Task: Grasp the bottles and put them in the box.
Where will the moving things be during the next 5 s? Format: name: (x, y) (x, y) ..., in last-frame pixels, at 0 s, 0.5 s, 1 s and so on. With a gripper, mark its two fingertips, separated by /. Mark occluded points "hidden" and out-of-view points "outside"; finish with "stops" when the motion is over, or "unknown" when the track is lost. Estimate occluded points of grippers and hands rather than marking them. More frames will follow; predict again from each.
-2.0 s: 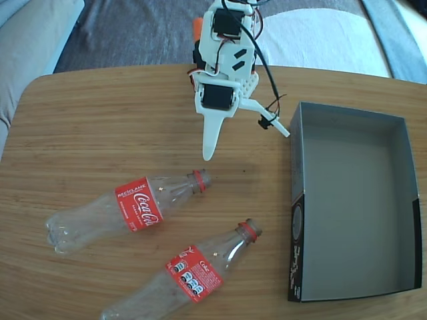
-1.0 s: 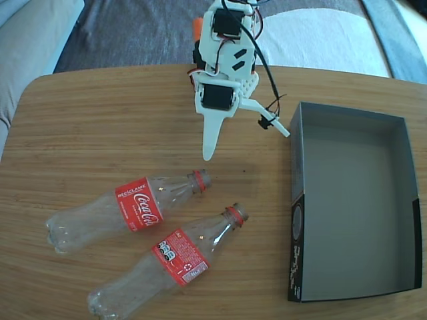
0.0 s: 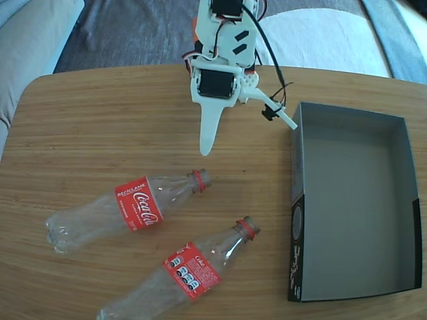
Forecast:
clear plastic Coca-Cola bottle: (177, 281) (171, 273) (170, 273) (174, 279) (172, 276) (169, 272) (173, 277) stops
gripper: (209, 150)/(208, 154) (226, 165)/(227, 173) (232, 157)/(237, 166) (221, 156)/(231, 164) (223, 178)/(249, 201) (222, 189)/(258, 221) (219, 186)/(256, 215) (220, 204)/(252, 239) (223, 210)/(255, 245) (224, 215)/(254, 248) (224, 215)/(253, 248)

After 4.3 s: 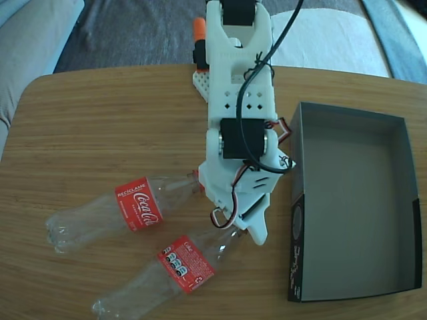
clear plastic Coca-Cola bottle: (171, 275) (171, 275) (171, 275) (170, 273) (162, 269) (153, 268) (134, 267) (128, 255) (128, 239) (166, 231) (272, 237)
gripper: (226, 209)/(256, 243) (224, 216)/(254, 250) (224, 218)/(253, 251) (224, 218)/(252, 250) (218, 219)/(227, 231) (215, 219)/(223, 229) (204, 226)/(211, 237) (195, 216)/(203, 229) (215, 188)/(226, 200) (261, 162)/(276, 170) (298, 152)/(314, 158)

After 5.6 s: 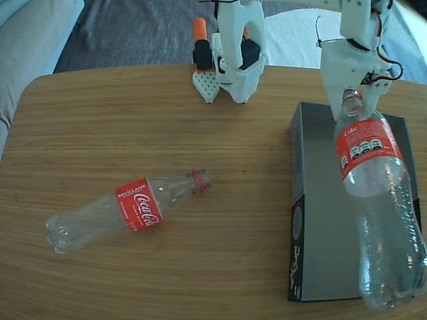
clear plastic Coca-Cola bottle: (380, 203) (371, 200) (362, 197) (350, 196) (349, 196) (347, 200) (344, 208) stops
gripper: (342, 121)/(357, 121) (341, 111)/(353, 111) (328, 121)/(340, 122) (324, 125)/(336, 127) (326, 127)/(337, 128) (319, 134)/(330, 136) (323, 139)/(334, 141) (323, 140)/(334, 142) (322, 139)/(338, 142) (320, 138)/(343, 143) (330, 146)/(354, 151)

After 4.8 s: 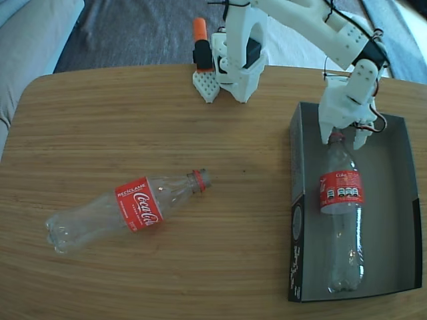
gripper: (327, 143)/(351, 149) (341, 148)/(368, 155) (306, 158)/(330, 179) (253, 138)/(265, 164) (241, 139)/(250, 165) (212, 155)/(213, 181) (201, 159)/(203, 185) (187, 157)/(192, 190) (189, 161)/(204, 195) (191, 167)/(209, 200) (189, 174)/(206, 207)

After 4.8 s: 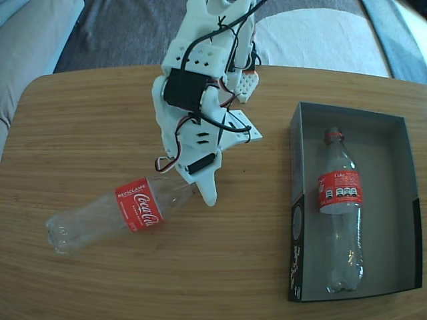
clear plastic Coca-Cola bottle: (125, 209) (125, 209) (125, 209) (124, 208) (114, 205) (99, 216) (118, 220) (137, 224) (173, 234) (245, 243) (333, 224)
gripper: (190, 170)/(208, 203) (188, 178)/(205, 211) (189, 179)/(206, 211) (189, 179)/(201, 201) (189, 179)/(195, 192) (173, 197)/(180, 211) (200, 171)/(210, 186) (227, 174)/(240, 188) (264, 172)/(280, 184) (306, 161)/(324, 169) (342, 139)/(360, 142)

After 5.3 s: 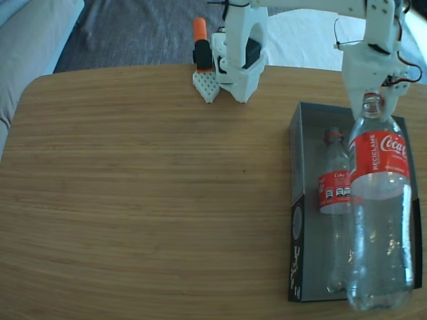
clear plastic Coca-Cola bottle: (379, 205) (419, 166) (426, 159) (412, 185) (404, 196) (389, 201) (399, 192) (399, 192) (394, 202) (389, 211) (383, 211)
gripper: (364, 118)/(380, 118) (382, 93)/(395, 89) (380, 94)/(391, 90) (377, 116)/(389, 114) (385, 131)/(397, 129) (378, 127)/(391, 129) (387, 120)/(399, 121) (383, 123)/(395, 124) (385, 136)/(397, 137) (384, 141)/(397, 142) (379, 139)/(402, 143)

